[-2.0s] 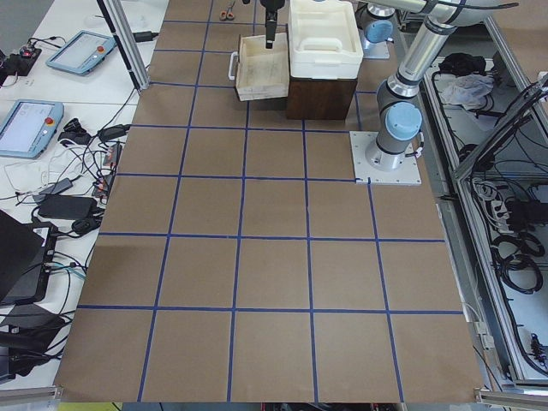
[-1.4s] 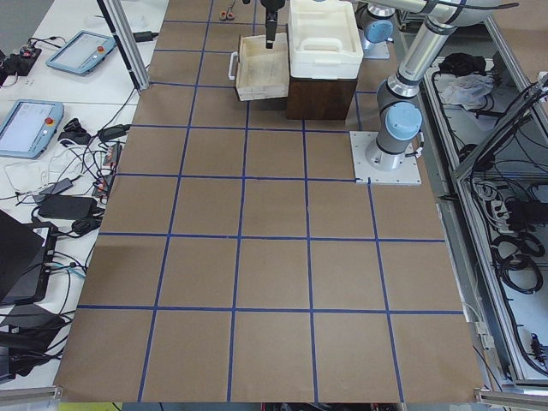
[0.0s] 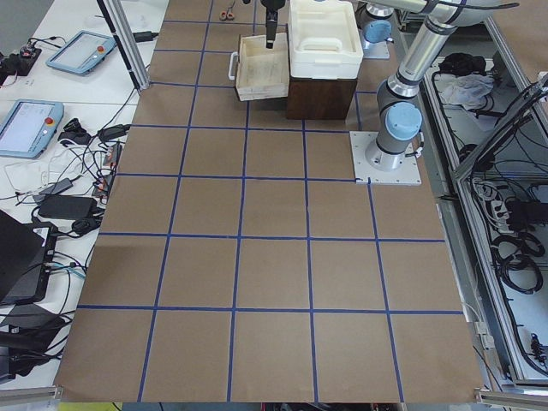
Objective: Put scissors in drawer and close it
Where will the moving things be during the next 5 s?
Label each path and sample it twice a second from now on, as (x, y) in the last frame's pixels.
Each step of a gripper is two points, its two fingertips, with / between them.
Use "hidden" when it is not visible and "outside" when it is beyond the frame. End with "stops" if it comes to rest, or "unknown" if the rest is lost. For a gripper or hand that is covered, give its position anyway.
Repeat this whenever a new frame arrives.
robot's right gripper: outside outside outside outside outside outside (240, 2)/(224, 1) (238, 7)/(222, 5) (236, 11)/(221, 9) (233, 12)/(223, 11) (231, 11)/(225, 10)

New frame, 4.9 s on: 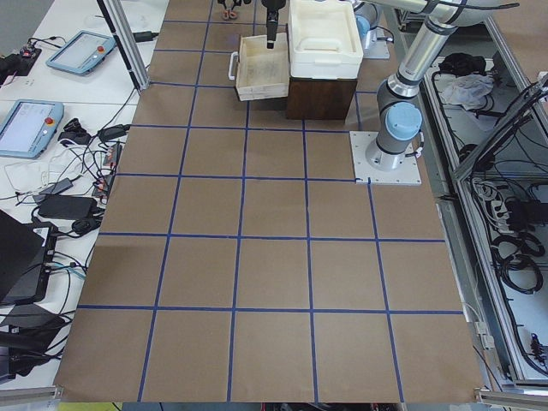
orange-handled scissors: (230, 11) hidden hidden hidden hidden (254, 49) (255, 56) (256, 64) (257, 71) stops
robot's left gripper: (270, 50)/(270, 32) (270, 50)/(270, 32) (270, 50)/(270, 32) (270, 50)/(270, 32) (270, 49)/(270, 32) (270, 50)/(270, 32) (270, 49)/(270, 32) (270, 50)/(270, 32) (270, 50)/(270, 32) (268, 52)/(268, 34) (256, 59)/(257, 43)
robot's right gripper: (231, 11)/(225, 11) (233, 2)/(227, 1) outside (243, 10)/(236, 9) (254, 33)/(246, 32) (260, 50)/(253, 49) (263, 60)/(255, 59) (262, 61)/(252, 59) (259, 46)/(242, 40) (252, 17)/(241, 5) outside

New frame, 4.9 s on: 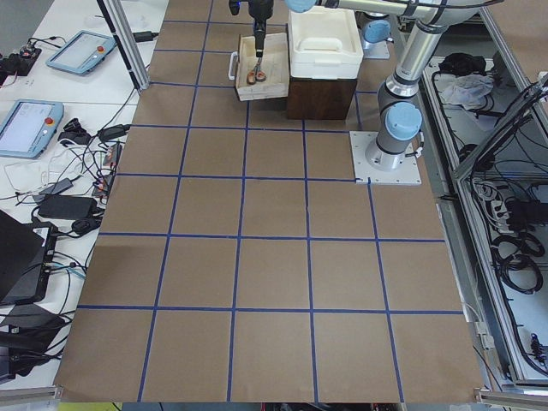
orange-handled scissors: (257, 71) (257, 71) (257, 71) (257, 71) (257, 71) (257, 71) (257, 71) (257, 71) (259, 71) (263, 70) (268, 69)
wooden drawer with white handle: (262, 67) (262, 67) (262, 67) (262, 67) (262, 67) (262, 67) (262, 67) (262, 67) (264, 67) (269, 66) (275, 65)
robot's left gripper: (259, 58)/(260, 42) (243, 61)/(242, 46) (230, 59)/(230, 46) (221, 63)/(222, 50) (221, 72)/(222, 59) (220, 79)/(221, 67) (222, 85)/(223, 72) (226, 87)/(227, 74) (230, 83)/(231, 71) (233, 78)/(234, 66) (238, 77)/(239, 64)
robot's right gripper: (253, 1)/outside outside outside outside outside outside outside outside stops

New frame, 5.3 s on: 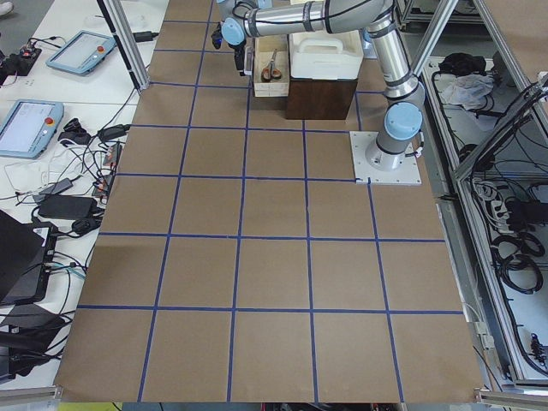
wooden drawer with white handle: (278, 65) (285, 65) (293, 65) (302, 65) (308, 65) stops
robot's left gripper: (243, 76)/(243, 64) (251, 76)/(251, 65) (260, 77)/(260, 65) (267, 78)/(268, 67) (274, 80)/(274, 69) (277, 79)/(277, 68) (271, 77)/(272, 66) (257, 61)/(257, 49) (267, 44)/(267, 32) (283, 39)/(282, 26) (279, 44)/(278, 29)

